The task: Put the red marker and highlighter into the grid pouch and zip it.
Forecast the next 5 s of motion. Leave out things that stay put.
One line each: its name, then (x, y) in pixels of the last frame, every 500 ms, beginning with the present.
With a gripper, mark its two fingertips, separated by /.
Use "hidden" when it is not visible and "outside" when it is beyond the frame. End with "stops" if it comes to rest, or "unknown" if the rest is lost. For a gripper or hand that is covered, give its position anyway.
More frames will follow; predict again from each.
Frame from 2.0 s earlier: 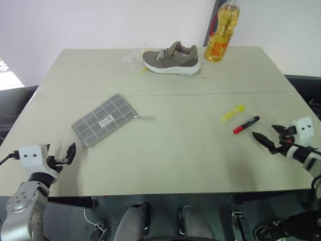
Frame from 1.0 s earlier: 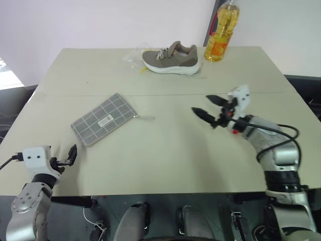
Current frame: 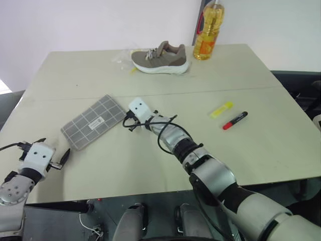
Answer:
grey grid pouch: (94, 123) (95, 123) (95, 123) (102, 122) (136, 119) (152, 116) (153, 116) (165, 110) (182, 105) (174, 102) (162, 100)
black marker with red cap: (235, 120) (235, 121) (236, 121) (236, 121) (234, 120) (235, 120) (236, 120) (241, 123) (241, 122) hidden (249, 129)
left gripper: (46, 138)/(70, 148) (60, 131)/(77, 146) (84, 134)/(89, 142) (96, 137)/(97, 141) (124, 134)/(127, 136) (137, 133)/(140, 134) (138, 133)/(141, 134) (156, 128)/(160, 130) (164, 119)/(166, 122) (156, 115)/(158, 117) (145, 113)/(147, 115)
right gripper: (125, 115)/(131, 108) (125, 115)/(130, 109) (124, 115)/(129, 109) (127, 117)/(133, 110) (168, 113)/(179, 101) (170, 114)/(183, 102) (176, 111)/(179, 108) (168, 119)/(170, 117) (167, 130)/(170, 123) (186, 122)/(195, 112) (209, 102)/(223, 97)

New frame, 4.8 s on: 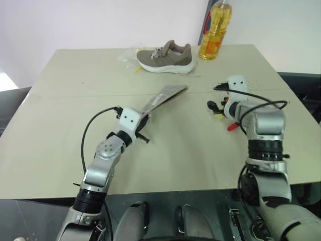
grey grid pouch: (162, 99) (161, 100) (159, 101) (156, 100) (157, 101) (159, 102) (164, 110) (170, 113) (178, 109) (192, 113) (195, 115)
yellow highlighter: (226, 110) (222, 102) (217, 94) (199, 93) (190, 101) (185, 105) (185, 113) (182, 116) (185, 110) (197, 115) (200, 117)
black marker with red cap: (240, 122) (261, 139) (282, 157) (294, 167) hidden hidden hidden hidden (280, 145) (278, 144) (275, 135)
left gripper: (146, 112)/(148, 115) (143, 113)/(146, 116) (141, 114)/(143, 116) (138, 114)/(141, 116) (139, 115)/(142, 117) (141, 116)/(144, 119) (148, 124)/(150, 127) (152, 127)/(154, 131) (158, 123)/(161, 126) (169, 123)/(171, 126) (171, 122)/(173, 125)
right gripper: (208, 103)/(224, 98) (210, 100)/(222, 96) (213, 96)/(219, 94) (201, 101)/(206, 96) (194, 109)/(198, 102) (190, 114)/(194, 105) (189, 119)/(191, 111) (185, 126)/(185, 109) (222, 121)/(234, 102) (262, 131)/(278, 121) (270, 138)/(280, 134)

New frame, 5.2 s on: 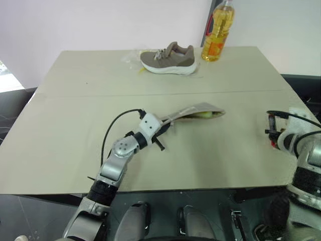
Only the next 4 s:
grey grid pouch: (193, 113) (182, 111) (178, 111) (183, 111) (174, 97) (173, 91) (174, 97) (174, 105) (170, 126)
black marker with red cap: (273, 130) (233, 112) (193, 115) hidden hidden hidden hidden hidden hidden
left gripper: (169, 120)/(171, 124) (157, 117)/(160, 120) (154, 117)/(156, 120) (162, 123)/(164, 126) (157, 108)/(159, 110) (157, 103)/(160, 106) (159, 107)/(161, 109) (153, 116)/(155, 118) (140, 128)/(152, 140)
right gripper: (270, 136)/(277, 134) (235, 116)/(239, 112) (200, 118)/(200, 113) (184, 121)/(184, 115) (187, 112)/(193, 98) (179, 112)/(184, 102) (180, 102)/(182, 99) (214, 85)/(216, 83) (212, 126)/(219, 112)

